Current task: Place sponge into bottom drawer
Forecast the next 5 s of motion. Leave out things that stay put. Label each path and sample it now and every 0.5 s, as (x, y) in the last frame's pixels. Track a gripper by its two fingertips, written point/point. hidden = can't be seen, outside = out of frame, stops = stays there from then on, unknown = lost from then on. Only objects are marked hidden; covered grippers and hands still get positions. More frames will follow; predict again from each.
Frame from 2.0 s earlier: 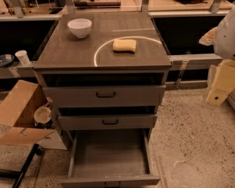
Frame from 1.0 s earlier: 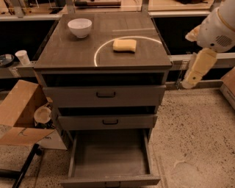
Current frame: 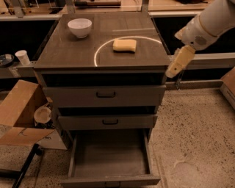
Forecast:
yellow sponge: (124, 46) (124, 46) (124, 46) (124, 46) (124, 46) (121, 46) (121, 44) (122, 38) (122, 39) (129, 34) (137, 30)
robot gripper: (169, 75)/(176, 36) (153, 60)/(162, 26) (140, 54)/(151, 23) (130, 54)/(142, 26) (125, 57)/(137, 32) (123, 54)/(131, 38) (124, 50)/(128, 39) (126, 44)/(130, 32) (126, 46)/(129, 34) (133, 42)/(137, 27) (142, 41)/(145, 22)

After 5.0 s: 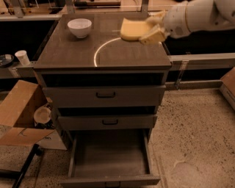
yellow sponge: (137, 30) (134, 39) (131, 51) (128, 80) (124, 114) (123, 126) (123, 138) (122, 147) (121, 156) (121, 162) (122, 165)
robot gripper: (142, 41)/(145, 22) (138, 49)/(142, 30) (136, 60)/(139, 41) (132, 89)/(135, 72) (128, 122)/(131, 106) (128, 133)/(130, 118) (127, 144)/(130, 130) (126, 152)/(129, 140) (124, 161)/(128, 150) (124, 167)/(127, 158) (124, 170)/(128, 160)

